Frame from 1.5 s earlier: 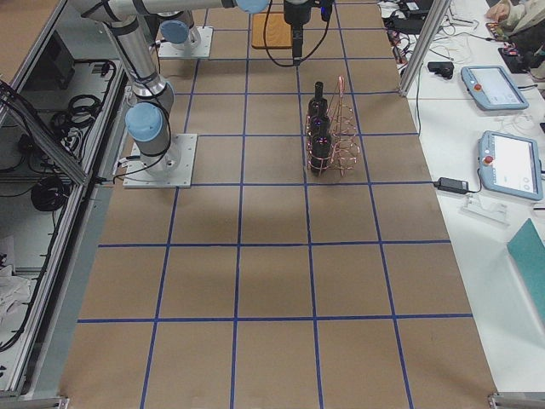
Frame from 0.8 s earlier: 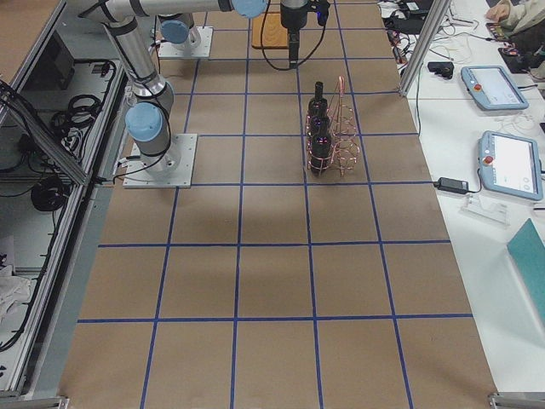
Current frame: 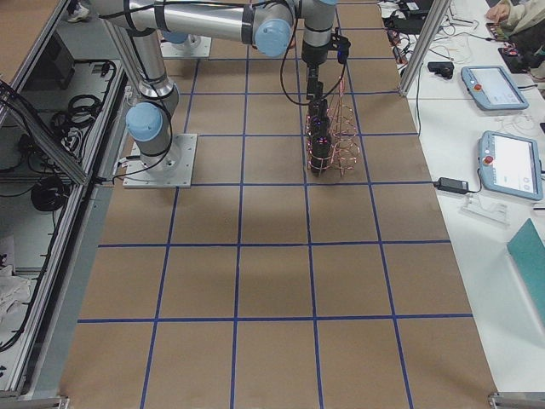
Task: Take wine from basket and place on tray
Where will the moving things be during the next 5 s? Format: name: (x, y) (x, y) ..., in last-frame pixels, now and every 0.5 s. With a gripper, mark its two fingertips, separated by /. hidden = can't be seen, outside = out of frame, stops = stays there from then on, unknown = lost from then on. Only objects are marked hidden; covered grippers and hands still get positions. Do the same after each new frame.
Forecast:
dark wine bottle: (319, 130) (319, 130) (319, 130) (318, 126) (310, 109) (302, 92) (294, 75) (286, 59) (287, 60) (287, 61) (284, 66)
robot's right gripper: (312, 83)/(311, 101) (323, 95)/(323, 111) (324, 99)/(324, 113) (320, 104)/(320, 113) (317, 105)/(318, 111) (315, 74)/(316, 81) (290, 44)/(289, 50) (284, 33)/(282, 38) (288, 37)/(286, 41) (286, 40)/(284, 45) (284, 45)/(282, 49)

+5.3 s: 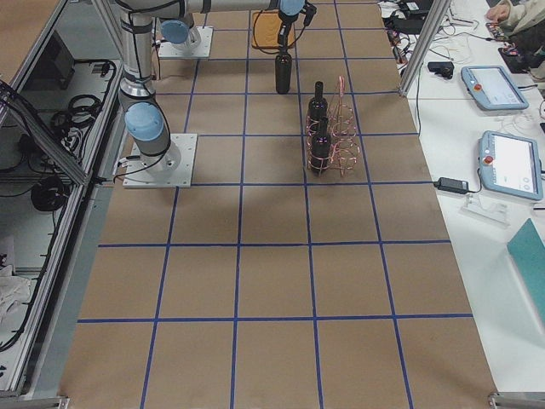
dark wine bottle: (283, 68) (283, 68) (283, 68) (283, 68) (283, 68) (283, 68) (283, 68) (283, 68) (283, 68) (281, 63) (278, 48)
robot's left gripper: outside outside outside outside outside outside outside (295, 16)/(300, 27) (287, 34)/(290, 46) (284, 40)/(285, 44) (282, 16)/(282, 20)
robot's right gripper: (284, 46)/(281, 51) (299, 35)/(294, 49) (304, 36)/(305, 51) (296, 42)/(298, 58) (290, 48)/(291, 56) (289, 46)/(290, 59) stops

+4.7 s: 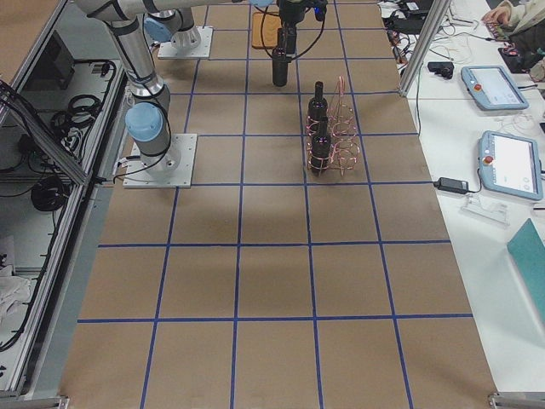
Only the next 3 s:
dark wine bottle: (280, 60) (276, 39) (273, 18) (271, 9) stops
robot's left gripper: (283, 33)/(284, 38) (280, 2)/(279, 6) outside outside outside outside outside

